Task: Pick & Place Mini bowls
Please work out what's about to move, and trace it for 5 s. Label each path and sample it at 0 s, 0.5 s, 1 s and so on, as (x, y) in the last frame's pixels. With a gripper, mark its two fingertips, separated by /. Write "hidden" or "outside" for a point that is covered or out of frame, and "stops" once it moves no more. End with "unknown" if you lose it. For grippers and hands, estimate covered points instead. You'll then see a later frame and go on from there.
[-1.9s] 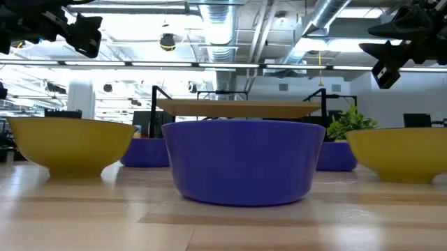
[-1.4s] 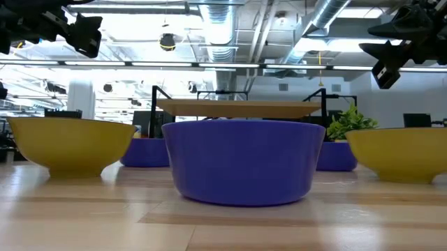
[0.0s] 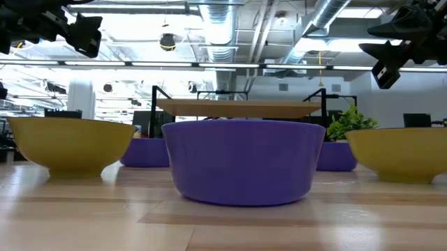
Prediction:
yellow mini bowl: (404, 155) (404, 155) (404, 155) (404, 155) (404, 155) (404, 155) (404, 155) (408, 154) (413, 153) (416, 132) (415, 82)
robot's right gripper: (367, 34)/(359, 47) (367, 32)/(359, 45) (376, 17)/(365, 30) (372, 7)/(364, 21) (408, 53)/(407, 61) (425, 82)/(430, 90) (432, 114)/(445, 123) (428, 142)/(437, 148) (429, 151)/(435, 155) (427, 150)/(427, 151) (430, 114)/(430, 114)

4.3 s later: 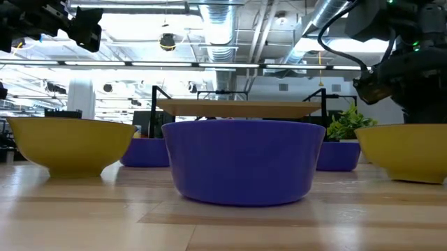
yellow mini bowl: (416, 153) (415, 102) (410, 50) (374, 4) (297, 12) (269, 38) (275, 66) (275, 85) (273, 89) stops
robot's left gripper: (103, 13)/outside (103, 12)/outside (103, 12)/outside (103, 12)/outside (103, 12)/outside (103, 10)/outside (103, 9)/outside (109, 21)/outside (117, 46)/(91, 26) (130, 9)/outside (129, 5)/outside
robot's right gripper: (430, 152)/(432, 154) (434, 145)/(435, 145) (424, 51)/(424, 51) (393, 13)/(393, 14) (306, 21)/(306, 21) (281, 44)/(281, 44) (290, 69)/(290, 69) (283, 91)/(283, 91) stops

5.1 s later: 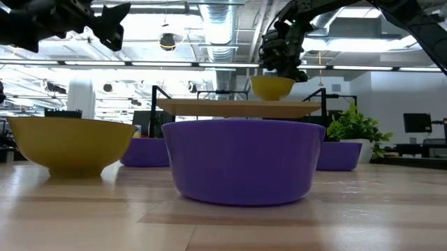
robot's left gripper: (129, 7)/outside (129, 16)/outside stops
robot's right gripper: (280, 91)/(280, 91) (280, 91)/(280, 91) (280, 89)/(280, 89) (283, 92)/(283, 92) (288, 98)/(288, 99) (287, 96)/(288, 97) (285, 95)/(286, 96) (283, 94)/(287, 97) (284, 88)/(290, 92) (288, 57)/(292, 62) (283, 6)/(282, 15)

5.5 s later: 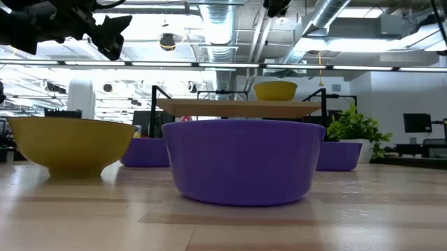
robot's left gripper: (131, 18)/outside (130, 18)/outside (121, 11)/outside (115, 8)/outside stops
robot's right gripper: (274, 9)/(270, 18) (262, 49)/(257, 56) (259, 80)/(254, 86) (255, 126)/(250, 128) (259, 141)/(254, 142) (258, 144)/(251, 143) (256, 148)/(249, 148) (249, 147)/(248, 147) (232, 118)/(232, 118) (223, 53)/(223, 53) (232, 15)/(232, 15)

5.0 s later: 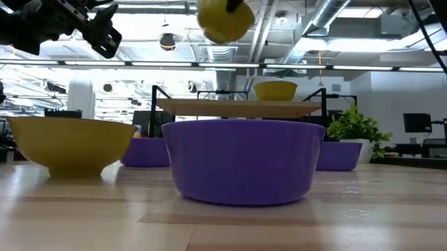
yellow mini bowl: (226, 19) (246, 25) (266, 31) (272, 59) (275, 74) stops
robot's right gripper: (232, 15)/(232, 15) (257, 28)/(257, 28) (267, 32)/(267, 32) (274, 57)/(274, 57) (275, 74)/(275, 74) stops

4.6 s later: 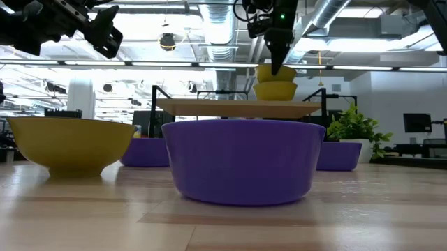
yellow mini bowl: (275, 76) (275, 76) (277, 79) (277, 81) (277, 83) stops
robot's right gripper: (274, 75)/(274, 75) (274, 75)/(274, 75) (277, 82)/(277, 82) (274, 82)/(274, 82) (274, 83)/(274, 82) (273, 82)/(273, 82) (271, 75)/(271, 75) (269, 73)/(270, 73) (269, 71)/(269, 71) (266, 63)/(265, 63) (236, 9)/(234, 15)

